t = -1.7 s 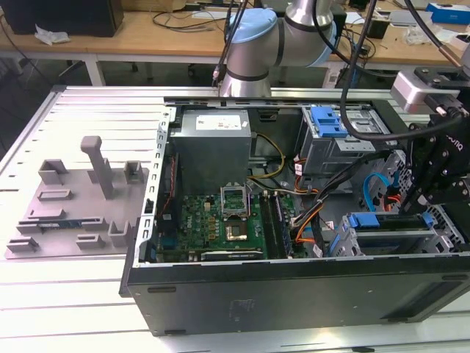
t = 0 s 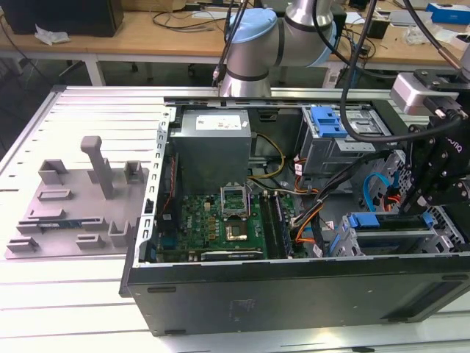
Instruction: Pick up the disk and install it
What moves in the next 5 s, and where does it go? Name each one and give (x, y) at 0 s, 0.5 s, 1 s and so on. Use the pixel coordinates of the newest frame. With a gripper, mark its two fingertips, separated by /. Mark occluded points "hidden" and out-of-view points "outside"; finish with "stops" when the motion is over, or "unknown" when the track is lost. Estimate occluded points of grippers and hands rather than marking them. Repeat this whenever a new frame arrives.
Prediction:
gripper: (412, 199)/(414, 203) (412, 199)/(414, 203) (411, 198)/(413, 201) (411, 198)/(414, 201) (412, 198)/(414, 202) (411, 200)/(414, 203) (410, 201)/(412, 205) (409, 203)/(411, 206) (408, 204)/(410, 208) (408, 198)/(414, 208) (413, 189)/(420, 200)

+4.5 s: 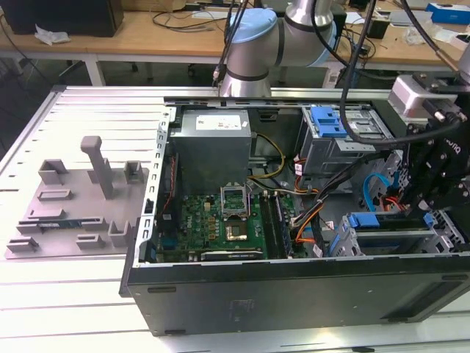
gripper: (408, 198)/(414, 208) (413, 189)/(420, 200) (421, 178)/(429, 189) (423, 176)/(431, 187) (423, 175)/(431, 186) (423, 175)/(431, 186) (423, 175)/(431, 186) (422, 172)/(430, 183) (414, 167)/(422, 176) (405, 168)/(413, 177) (402, 170)/(410, 179)

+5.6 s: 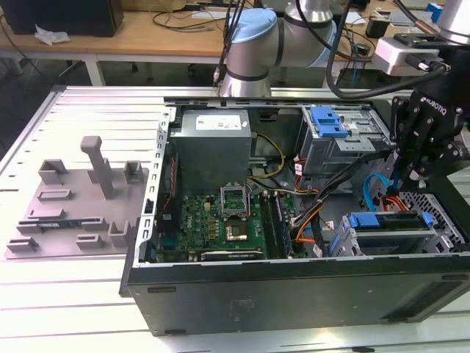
gripper: (400, 172)/(408, 182) (398, 174)/(406, 183) (393, 176)/(401, 186) (393, 177)/(400, 186) (392, 176)/(398, 186) (393, 179)/(395, 181) (394, 179)/(395, 181) (393, 178)/(395, 182) (390, 173)/(399, 187) (398, 172)/(408, 186) (400, 172)/(410, 187)

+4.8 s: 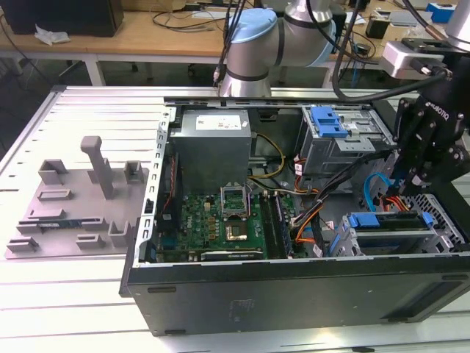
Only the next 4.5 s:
gripper: (399, 172)/(409, 186) (397, 172)/(407, 187) (392, 173)/(402, 187) (394, 173)/(404, 187) (394, 174)/(404, 188) (395, 175)/(405, 189) (397, 180)/(403, 189) (397, 182)/(402, 189) stops

